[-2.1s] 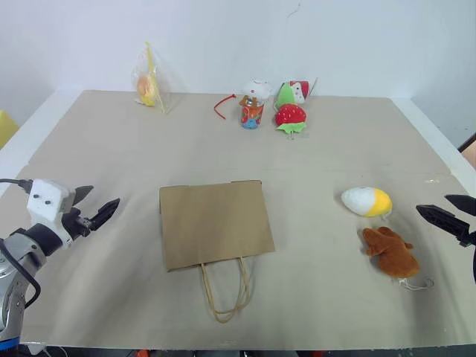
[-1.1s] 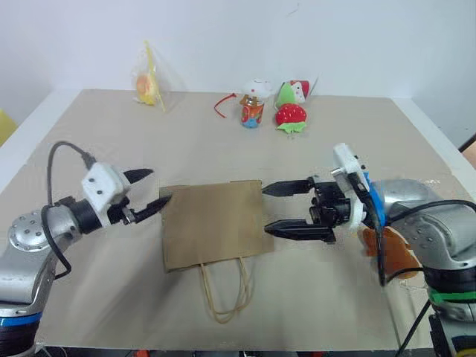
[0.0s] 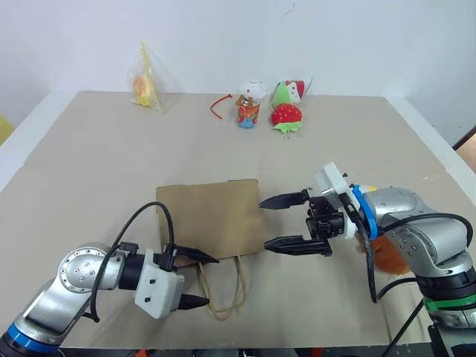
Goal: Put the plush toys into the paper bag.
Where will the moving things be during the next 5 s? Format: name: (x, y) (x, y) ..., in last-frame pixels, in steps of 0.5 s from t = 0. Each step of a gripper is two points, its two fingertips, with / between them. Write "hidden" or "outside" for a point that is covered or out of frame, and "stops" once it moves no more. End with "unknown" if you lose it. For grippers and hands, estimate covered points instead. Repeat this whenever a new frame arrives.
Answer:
brown paper bag: (212, 224) (212, 224) (213, 219) (212, 179) (216, 178) (217, 178) (217, 178) (216, 179) (218, 185) (221, 197) (225, 193)
left gripper: (219, 262)/(210, 300) (228, 271)/(220, 301) (222, 258)/(220, 263) (224, 157)/(225, 161) (230, 167)/(231, 171) (228, 176)/(228, 180) (230, 170)/(230, 174) (225, 152)/(227, 155) (227, 144)/(229, 148) (233, 137)/(235, 140) (244, 133)/(247, 138)
right gripper: (258, 206)/(263, 245) (257, 205)/(262, 245) (258, 202)/(261, 242) (258, 192)/(260, 231) (252, 194)/(250, 208) (269, 201)/(269, 206) (220, 196)/(220, 201) (214, 188)/(214, 192) (212, 197)/(212, 201) (218, 220)/(217, 223) (220, 221)/(219, 225)

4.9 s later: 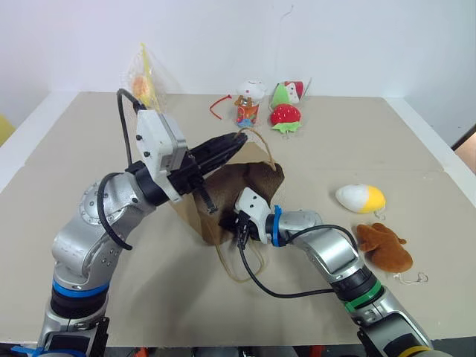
brown paper bag: (225, 193) (225, 193) (225, 193) (225, 192) (226, 190) (227, 188) (227, 187) (226, 184) (224, 182) (224, 180) (224, 178)
brown plush animal: (386, 248) (385, 248) (385, 248) (385, 249) (387, 251) (388, 253) (353, 235) (308, 213) (245, 190) (223, 189) (216, 186)
left gripper: (245, 133)/(247, 138) (243, 134)/(245, 138) (241, 134)/(244, 138) (237, 143)/(239, 146) (235, 151)/(237, 155) (233, 159)/(235, 163) (232, 157)/(234, 161) (231, 155)/(234, 159) (230, 151)/(232, 155) (230, 146)/(232, 150) (229, 145)/(231, 148)
right gripper: (219, 221)/(219, 225) (220, 221)/(219, 225) (221, 222)/(220, 225) (260, 225)/(256, 233) (325, 231)/(315, 246) (390, 237)/(375, 260) (356, 222)/(346, 238) (311, 203)/(308, 213) (251, 179)/(247, 191) (219, 178)/(216, 187) (226, 163)/(222, 191)

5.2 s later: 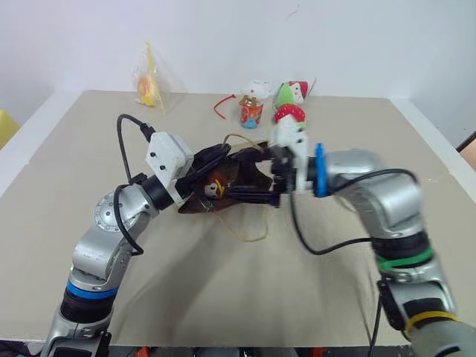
brown paper bag: (224, 178) (222, 180) (223, 181) (224, 182) (224, 182) (224, 182) (224, 182) (224, 182) (224, 181) (237, 180) (260, 178)
white and yellow plush egg: (361, 199) (361, 200) (361, 200) (320, 195) (243, 184) (224, 181) (221, 187) (221, 193) (220, 194) (230, 190) (252, 182)
left gripper: (228, 144)/(231, 148) (229, 143)/(231, 146) (230, 143)/(232, 146) (233, 142)/(235, 145) (236, 139)/(239, 143) (236, 139)/(239, 143) (235, 142)/(238, 145) (236, 144)/(238, 147) (236, 142)/(238, 145) (233, 132)/(236, 135) (230, 124)/(233, 127)
right gripper: (229, 156)/(225, 192) (331, 164)/(316, 185) (362, 189)/(345, 197) (314, 187)/(306, 195) (235, 176)/(230, 185) (218, 168)/(208, 189) (238, 176)/(229, 206) (257, 202)/(250, 232) (257, 214)/(252, 229) (270, 193)/(268, 197) (287, 156)/(285, 162)

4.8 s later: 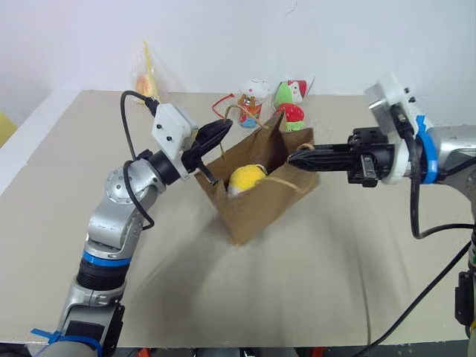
brown paper bag: (257, 178) (264, 177) (266, 173) (264, 172) (264, 172) (263, 172) (262, 172) (263, 176) (266, 177) stops
white and yellow plush egg: (247, 183) (260, 181) (266, 172) (261, 173) (261, 173) (260, 172) (259, 171) (257, 173) (257, 174) hidden hidden
left gripper: (230, 120)/(232, 123) (231, 129)/(234, 132) (225, 122)/(252, 152) (225, 134)/(249, 165) (222, 148)/(244, 181) (224, 160)/(244, 193) (227, 170)/(247, 201) (233, 170)/(255, 200) (239, 165)/(259, 191) (241, 166)/(251, 180) (242, 167)/(245, 170)
right gripper: (289, 155)/(288, 160) (284, 156)/(280, 164) (332, 127)/(315, 158) (330, 153)/(320, 174) (331, 177)/(327, 186) (298, 195)/(297, 198) (270, 177)/(269, 181) (255, 185)/(254, 189) (251, 182)/(250, 186) stops

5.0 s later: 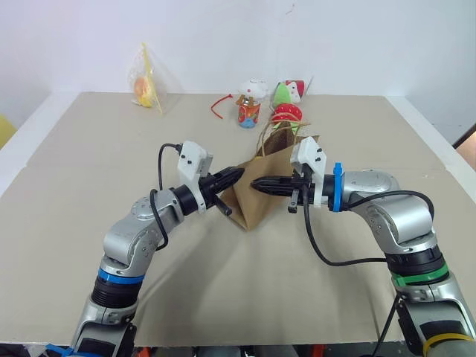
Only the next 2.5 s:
brown paper bag: (267, 178) (266, 180) (266, 200) (263, 210) (259, 219) (257, 227)
white and yellow plush egg: hidden hidden (251, 193) (248, 204) (246, 214) (243, 222)
left gripper: (242, 167)/(245, 170) (235, 166)/(237, 169) (227, 181)/(228, 185) (224, 179)/(225, 194) (221, 177)/(222, 203) (213, 135)/(220, 174)
right gripper: (251, 181)/(251, 185) (286, 162)/(282, 173) (335, 107)/(333, 140) (330, 123)/(331, 158) (324, 138)/(329, 177) (321, 141)/(325, 178)

